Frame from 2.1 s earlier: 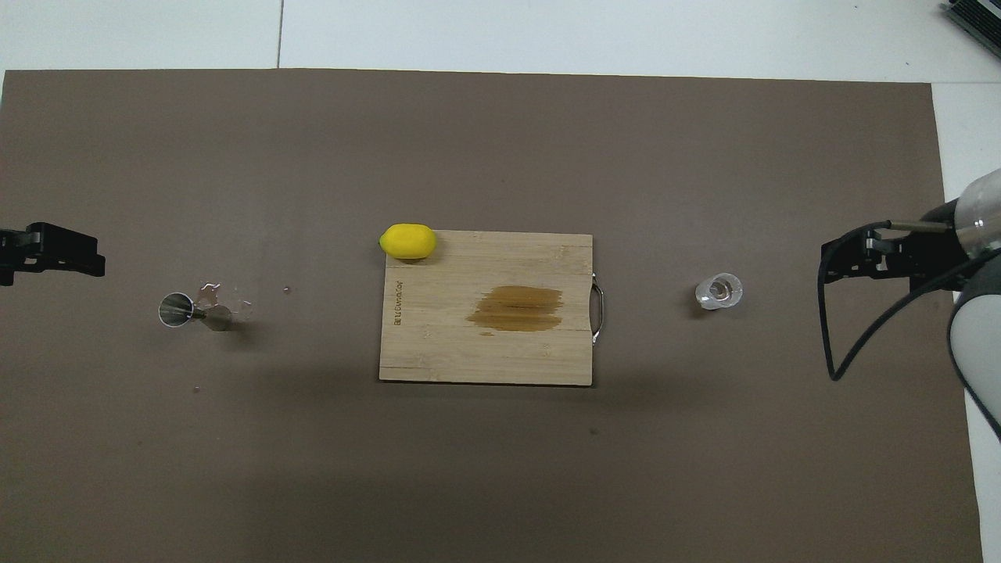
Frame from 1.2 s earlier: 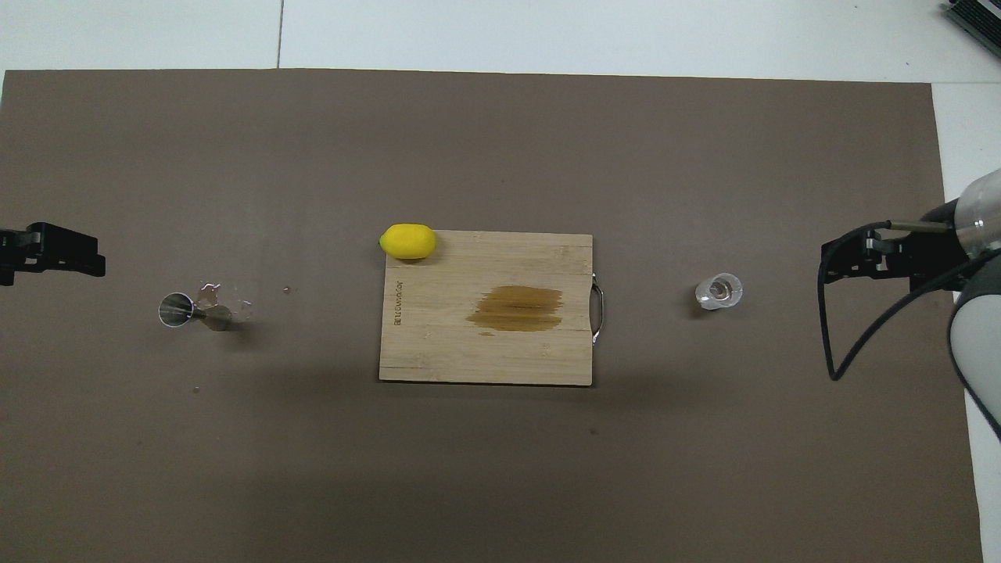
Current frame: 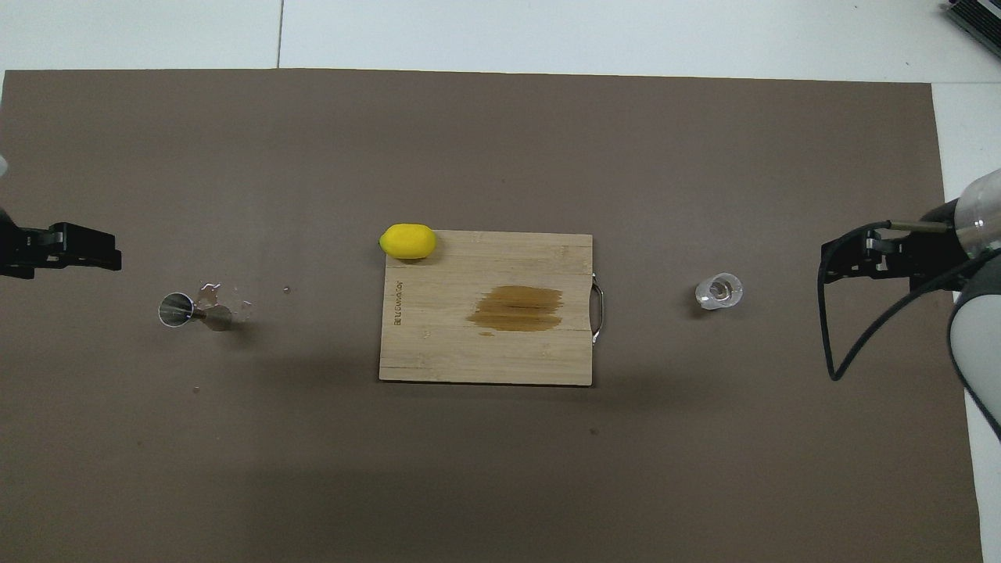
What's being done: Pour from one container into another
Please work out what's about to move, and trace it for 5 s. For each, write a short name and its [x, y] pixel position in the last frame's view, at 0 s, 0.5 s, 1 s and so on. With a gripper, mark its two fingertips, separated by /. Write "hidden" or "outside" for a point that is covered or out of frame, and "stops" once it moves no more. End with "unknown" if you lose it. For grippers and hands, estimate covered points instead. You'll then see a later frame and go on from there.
robot's left gripper: [121, 261]/[41, 270] [156, 263]/[81, 271] [150, 261]/[76, 271] [186, 286]/[110, 289] [205, 316]/[131, 314] [144, 307]/[98, 286] [125, 305]/[107, 271] [126, 314]/[128, 271] [157, 334]/[161, 279] [173, 327]/[173, 270] [181, 333]/[177, 275]

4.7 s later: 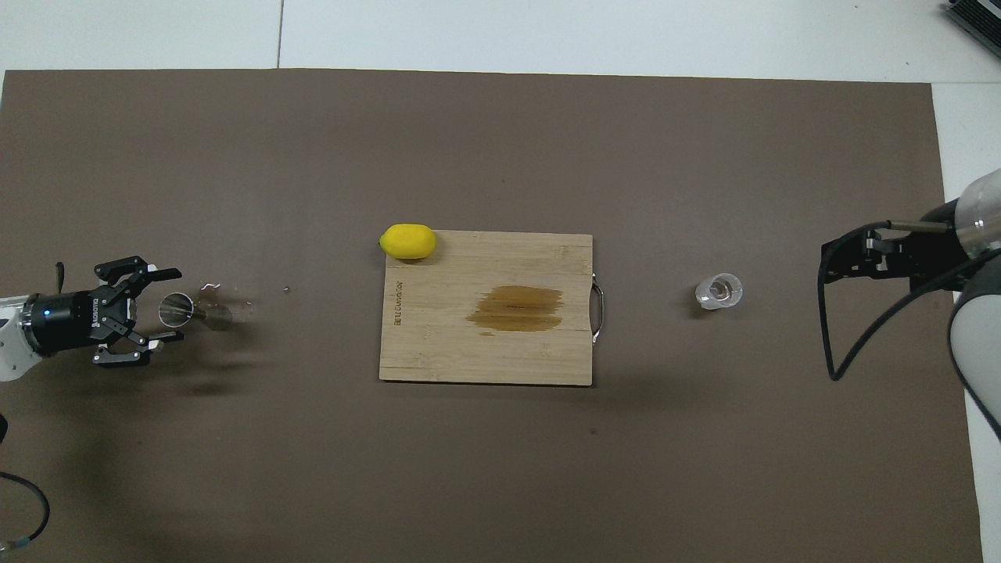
steel jigger: [194, 313] [194, 313] [194, 313] [194, 313] [194, 313] [197, 312] [217, 308] [260, 293] [350, 283] [456, 284] [514, 283]
robot's left gripper: [178, 331]/[176, 273] [180, 334]/[177, 276] [178, 340]/[174, 281] [181, 339]/[176, 283] [184, 330]/[180, 289] [184, 325]/[181, 292] [208, 319]/[207, 285] [278, 300]/[280, 265] [348, 297]/[352, 259] [474, 292]/[473, 256] [524, 296]/[520, 260]

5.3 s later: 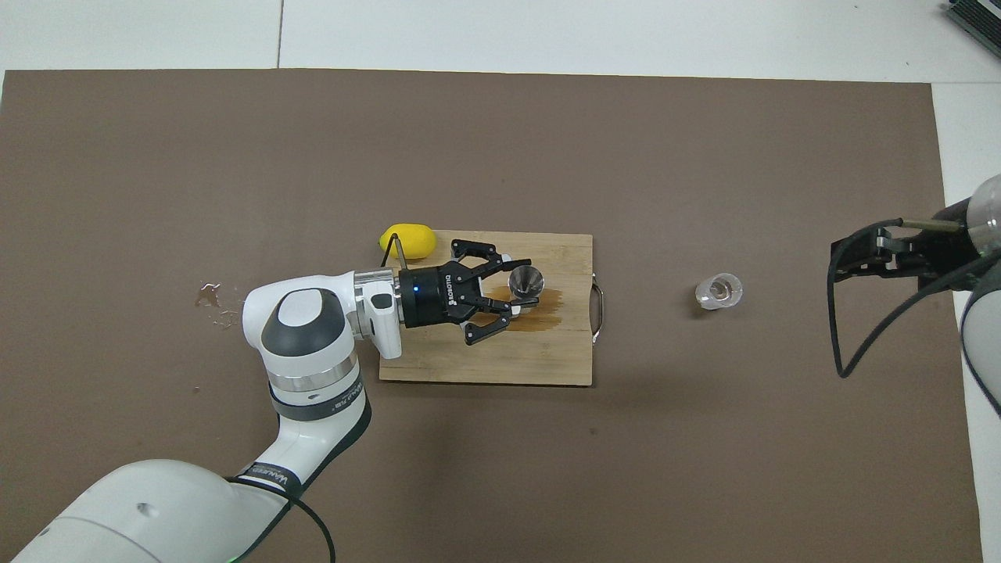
small clear glass: [720, 291] [720, 291] [720, 291] [720, 291] [720, 291] [720, 291] [720, 291] [720, 291] [723, 286] [718, 273] [680, 261]
robot's left gripper: [534, 295]/[527, 261] [555, 303]/[547, 270] [551, 302]/[544, 269] [537, 311]/[522, 252] [471, 309]/[460, 248] [352, 330]/[353, 267] [224, 357]/[245, 296] [147, 337]/[185, 279] [128, 295]/[167, 230] [65, 293]/[74, 216] [64, 291]/[24, 234]
robot's right gripper: [920, 284]/[836, 272] [920, 284]/[836, 272] [919, 283]/[835, 271] [900, 293]/[828, 256] [829, 298]/[796, 237] [785, 296]/[778, 235] [755, 304]/[752, 250] [725, 317]/[724, 265] [704, 310]/[704, 269] [707, 287]/[708, 259] [656, 277]/[657, 247]

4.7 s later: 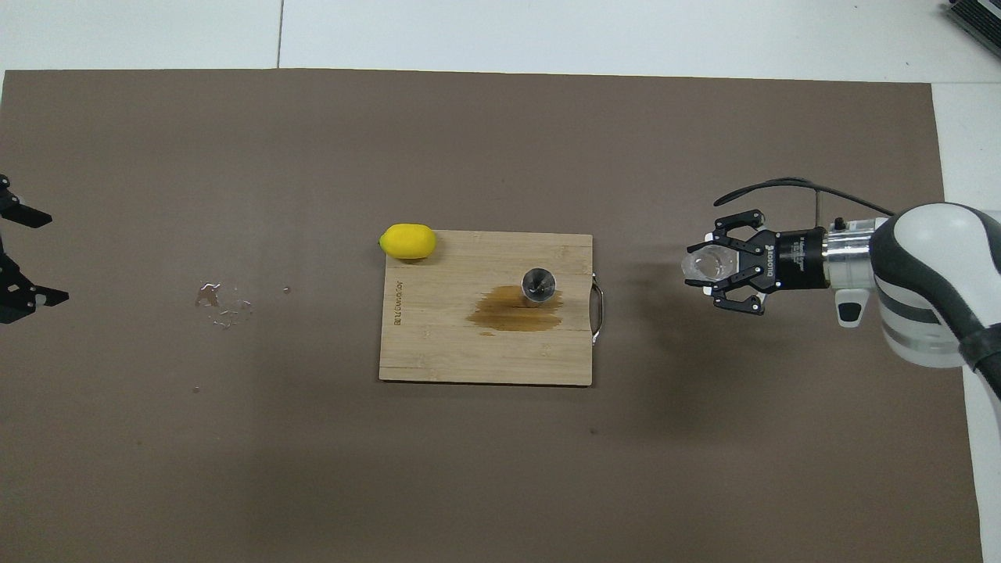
small clear glass: [709, 264] [654, 258] [613, 256] [581, 261] [564, 274] [556, 281] [560, 277] [582, 261] [630, 256] [694, 270] [724, 291]
robot's left gripper: [55, 295]/[39, 222] [71, 280]/[11, 247] [44, 263]/outside [51, 259]/outside [53, 259]/outside [54, 259]/outside [65, 261]/outside [64, 262]/outside [55, 264]/outside [57, 276]/outside [55, 277]/outside
robot's right gripper: [688, 281]/[688, 251] [629, 277]/[628, 246] [587, 277]/[585, 245] [570, 282]/[565, 251] [573, 288]/[563, 258] [567, 294]/[555, 265] [569, 286]/[558, 256] [568, 282]/[563, 250] [609, 273]/[608, 243] [675, 285]/[675, 257] [706, 304]/[704, 277]

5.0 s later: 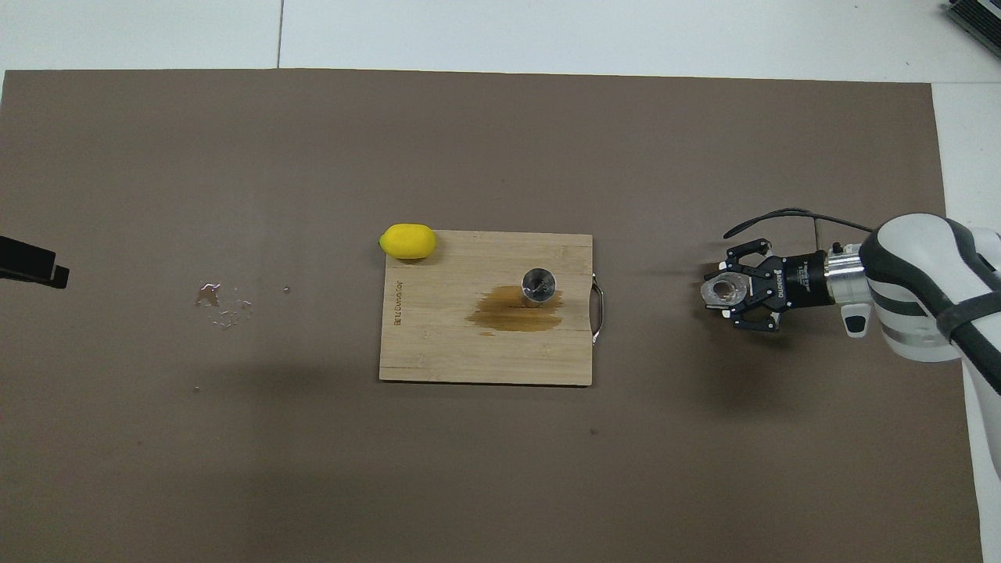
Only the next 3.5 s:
robot's right gripper: [706, 305]/[704, 277] [730, 319]/[726, 267] [765, 318]/[750, 262] [759, 311]/[709, 278] [853, 271]/[781, 246] [906, 271]/[823, 245] [910, 294]/[824, 276] [909, 294]/[824, 279]

